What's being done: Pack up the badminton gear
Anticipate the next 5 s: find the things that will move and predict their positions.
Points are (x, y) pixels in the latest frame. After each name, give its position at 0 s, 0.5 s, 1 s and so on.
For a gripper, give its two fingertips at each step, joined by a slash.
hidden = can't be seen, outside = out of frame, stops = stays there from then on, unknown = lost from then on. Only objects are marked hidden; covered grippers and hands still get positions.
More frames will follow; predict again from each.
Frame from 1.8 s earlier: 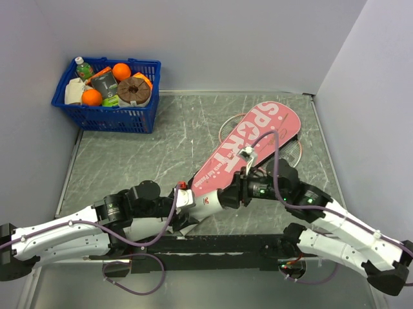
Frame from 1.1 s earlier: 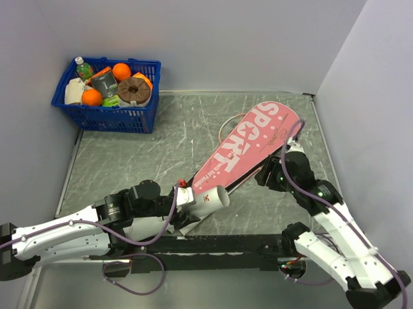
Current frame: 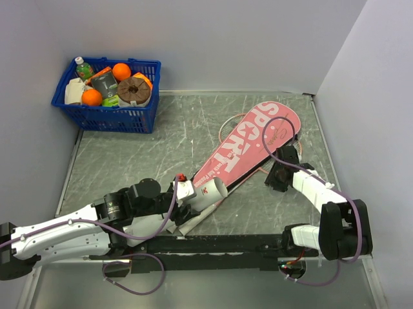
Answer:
white shuttlecock tube: (175, 211) (175, 211) (175, 211) (175, 211) (176, 214) (177, 218) stops
clear tube lid: hidden hidden hidden (274, 184) hidden hidden (229, 199) (225, 203) (223, 205) stops
robot's left gripper: (194, 195)/(200, 213) (194, 196)/(199, 213) (193, 196)/(199, 213) (194, 196)/(200, 214) (197, 201)/(200, 219) (200, 209)/(200, 228) (200, 209)/(201, 229) (200, 209)/(201, 228) (200, 209)/(200, 228) (198, 210)/(199, 229) (196, 208)/(197, 227)
robot's right gripper: (267, 184)/(274, 188) (268, 186)/(272, 188) (269, 186)/(269, 186) (267, 179)/(267, 179) (251, 176)/(251, 176) (237, 190)/(237, 190) (229, 203)/(229, 203) (225, 209)/(225, 209) (222, 211)/(222, 211) (218, 217)/(217, 212) (213, 208)/(214, 202)

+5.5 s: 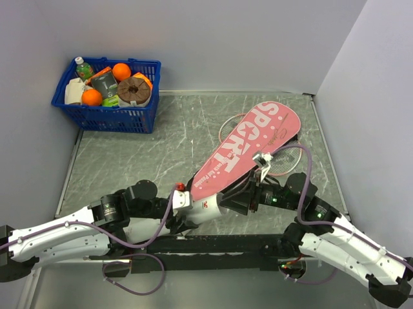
white shuttlecock tube: (174, 219) (174, 218) (176, 211) (163, 184) (144, 171) (130, 182) (123, 183) (125, 185) (131, 185) (129, 185) (126, 183)
clear tube lid: (221, 202) (221, 201) (224, 191) hidden hidden hidden hidden (144, 140) (150, 142) (147, 141) (143, 140)
robot's left gripper: (197, 207)/(198, 226) (196, 205)/(198, 224) (195, 198)/(200, 216) (189, 151)/(199, 166) (152, 140)/(164, 149) (133, 159)/(147, 165) (117, 155)/(138, 159) (173, 147)/(194, 157) (204, 165)/(221, 178) (179, 170)/(195, 176) (159, 160)/(160, 160)
robot's right gripper: (219, 201)/(222, 196) (219, 202)/(222, 198) (222, 200)/(225, 196) (236, 195)/(240, 191) (236, 198)/(240, 194) (231, 202)/(237, 196) (231, 204)/(237, 197) (233, 197)/(244, 191) (247, 177)/(262, 180) (240, 180)/(253, 182) (236, 182)/(249, 184)

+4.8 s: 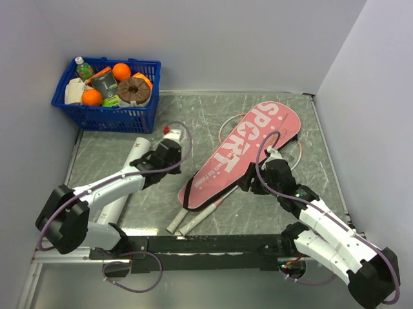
white shuttlecock tube: (126, 183) (127, 183) (114, 183) (99, 179) (85, 175) (78, 174) stops
clear tube lid: (143, 140) hidden (130, 137) hidden (100, 132) stops
pink racket bag: (244, 151) (244, 151) (244, 151) (244, 151) (244, 151) (244, 151) (244, 151) (244, 150) (243, 148) (243, 145) (241, 137)
robot's left gripper: (175, 163)/(179, 164) (153, 166)/(153, 166) (136, 170)/(136, 170) (121, 165)/(121, 165) (156, 160)/(164, 158) (187, 176)/(205, 184) (212, 174)/(227, 187) (216, 178)/(227, 190) (219, 183)/(223, 189) (221, 185)/(221, 185) (212, 160)/(212, 160)
robot's right gripper: (238, 182)/(250, 184) (235, 181)/(247, 183) (234, 183)/(246, 185) (235, 184)/(246, 185) (237, 185)/(252, 187) (255, 179)/(271, 184) stops

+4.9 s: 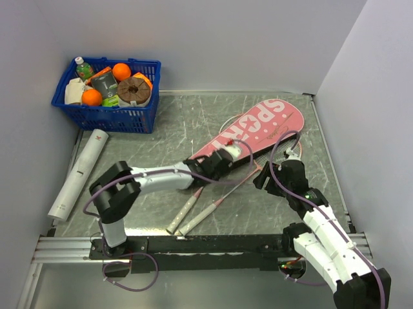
pink racket bag: (244, 140) (237, 133) (237, 135) (235, 136) (232, 137) (234, 132) (236, 125) (235, 123) (233, 132) (229, 147) (224, 153)
pink badminton racket: (242, 183) (242, 183) (242, 183) (239, 181) (239, 182) (247, 197) (251, 209) (248, 213) (243, 202) (240, 180) (238, 174)
robot's left gripper: (216, 169)/(216, 169) (207, 149)/(207, 149) (209, 149)/(209, 149) (207, 151)/(207, 151) (205, 156)/(205, 156) (211, 148)/(211, 148) (208, 128)/(208, 128) (209, 135)/(209, 135) (215, 149)/(215, 149) (218, 176)/(218, 176) (227, 186)/(227, 186)
robot's right gripper: (255, 181)/(269, 186) (252, 180)/(265, 185) (242, 178)/(252, 184) (239, 176)/(243, 178) (238, 177)/(238, 177) (250, 192)/(250, 192) (251, 211)/(251, 211) (250, 209)/(250, 209) (239, 196)/(239, 196) (241, 173)/(241, 173) (234, 162)/(238, 164)

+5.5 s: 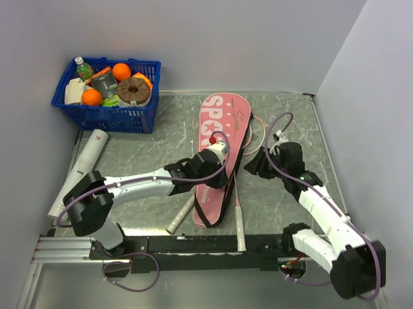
pink racket bag: (221, 154) (222, 154) (222, 154) (222, 154) (218, 157) (213, 160) (211, 161) stops
pink badminton racket: (235, 173) (235, 172) (236, 172) (234, 170) (229, 164) (223, 158) (221, 160) (219, 161) stops
robot's left gripper: (228, 181)/(228, 181) (229, 182)/(229, 182) (230, 182)/(230, 182) (229, 183)/(229, 183) (227, 190)/(227, 190) (226, 191)/(226, 191) (222, 190)/(222, 190) (216, 190)/(216, 190) stops
robot's right gripper: (245, 167)/(252, 169) (242, 205)/(250, 207) (237, 212)/(246, 214) (234, 210)/(238, 211) (228, 197)/(232, 198) (224, 188)/(228, 189) (224, 184)/(233, 185) (231, 203)/(239, 203) (226, 211)/(233, 213) (223, 214)/(226, 215) (219, 213)/(223, 214)

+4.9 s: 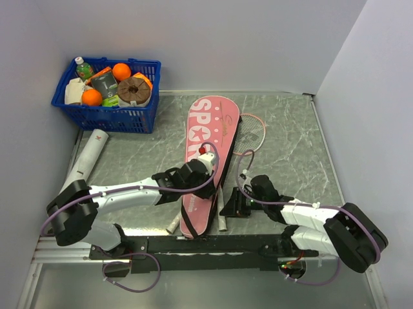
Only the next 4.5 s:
pink racket bag: (208, 162) (205, 159) (198, 154) (183, 145) (175, 144) (173, 144) (174, 144) (175, 143) (178, 143) (180, 144)
pink badminton racket: (217, 161) (212, 159) (204, 155) (189, 147) (180, 145) (179, 145) (179, 145) (178, 144) hidden hidden
robot's left gripper: (216, 191)/(216, 191) (213, 192)/(213, 192) (209, 190)/(209, 190) (197, 187)/(197, 187) (180, 186)/(182, 186) (141, 175)/(141, 175) (135, 183)/(135, 183) (144, 184)/(144, 184) (151, 187)/(151, 187) (154, 188)/(154, 188)
robot's right gripper: (219, 213)/(224, 214) (214, 212)/(217, 214) (201, 207)/(204, 208) (181, 190)/(183, 191) (172, 191)/(175, 192) (173, 191)/(175, 192) (170, 190)/(173, 191) (168, 190)/(170, 191) (162, 189)/(164, 190) (167, 186)/(174, 187)

